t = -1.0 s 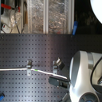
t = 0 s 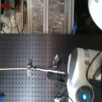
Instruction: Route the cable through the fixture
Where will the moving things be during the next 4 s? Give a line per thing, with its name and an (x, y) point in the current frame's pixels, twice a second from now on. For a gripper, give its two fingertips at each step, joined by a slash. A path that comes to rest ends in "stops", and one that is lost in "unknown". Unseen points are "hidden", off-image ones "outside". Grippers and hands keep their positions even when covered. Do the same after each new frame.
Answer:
white cable: (51, 71) (51, 75) (52, 79) (52, 81) (51, 82) (50, 83) (49, 84) (48, 86) (49, 87)
robot's right gripper: (68, 73)/(68, 72) (65, 70)/(65, 69) (59, 71)/(59, 70) (57, 69)/(57, 68) (55, 69)/(55, 68) (52, 69)/(52, 68) (49, 67)/(49, 66) (50, 71)/(50, 70) (49, 71)/(49, 70)

